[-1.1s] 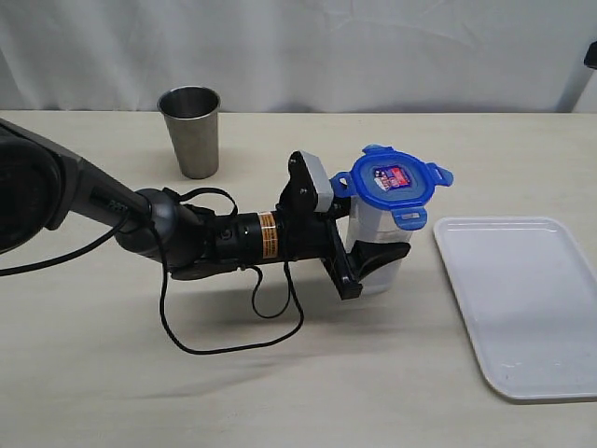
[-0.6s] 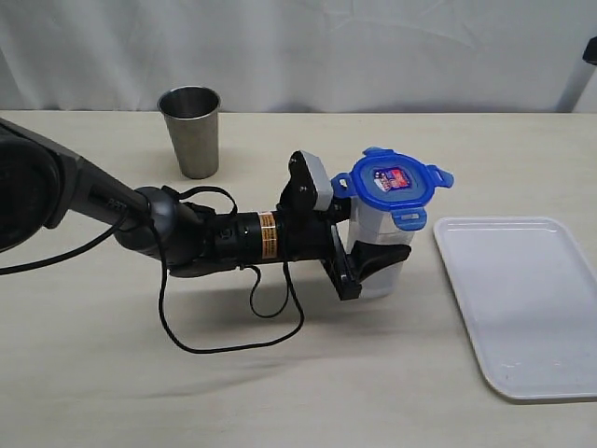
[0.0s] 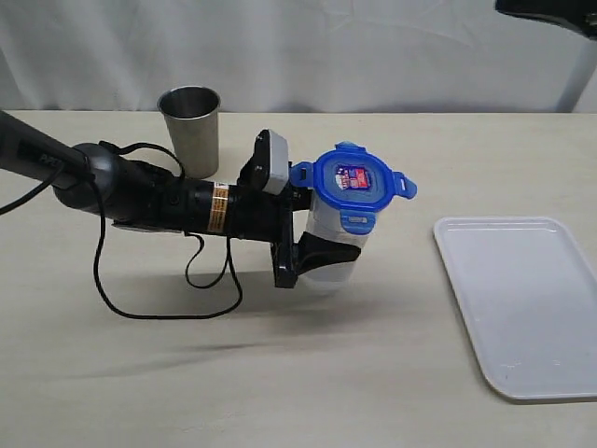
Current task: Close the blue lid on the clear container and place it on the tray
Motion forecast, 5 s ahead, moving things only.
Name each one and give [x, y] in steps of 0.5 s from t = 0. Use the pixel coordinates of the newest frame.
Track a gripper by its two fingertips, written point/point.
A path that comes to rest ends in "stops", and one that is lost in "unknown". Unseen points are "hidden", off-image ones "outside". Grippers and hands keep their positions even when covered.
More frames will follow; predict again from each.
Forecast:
clear container with blue lid: [342, 217] [300, 203] [298, 194] [296, 190] [296, 189] [289, 191] [286, 189] [289, 190] stops
left gripper: [361, 251]/[360, 204] [319, 234]/[319, 190] [318, 222]/[316, 180] [318, 217]/[315, 176] [318, 217]/[315, 175] [312, 218]/[308, 177] [310, 216]/[304, 176] [314, 216]/[308, 176] stops
right gripper: outside [368, 137]/[399, 142] [301, 142]/[337, 147] [323, 140]/[355, 141] [322, 150]/[355, 151] [302, 159]/[334, 163] [290, 158]/[322, 165] [302, 159]/[334, 165] [319, 168]/[348, 172] [308, 178]/[332, 189] [305, 187]/[326, 207]

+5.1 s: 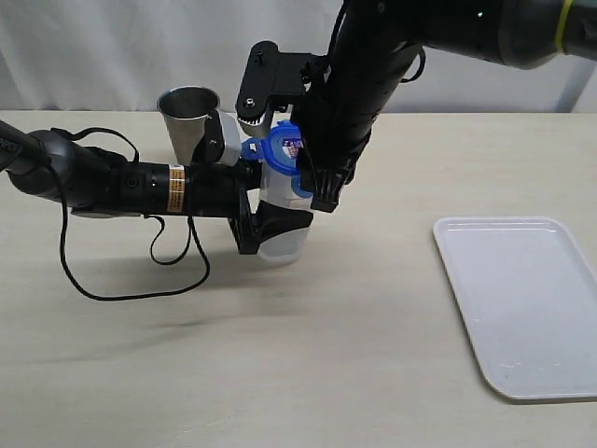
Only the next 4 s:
clear container with blue lid: [289, 192] [280, 190] [273, 186] [267, 183] [266, 181] [267, 182] [273, 188] [282, 196] [288, 202]
left gripper: [313, 217]/[309, 177] [304, 211]/[299, 173] [299, 204]/[292, 168] [292, 197]/[285, 163] [291, 196]/[284, 162] [292, 198]/[284, 164] [299, 206]/[292, 170] [307, 216]/[301, 178] [313, 223]/[309, 184]
right gripper: [305, 189]/[326, 211] [295, 181]/[317, 211] [282, 176]/[306, 208] [273, 171]/[297, 205] [271, 169]/[292, 205] [272, 172]/[291, 207] [270, 162]/[286, 189] [267, 149]/[281, 166] [265, 139]/[276, 148]

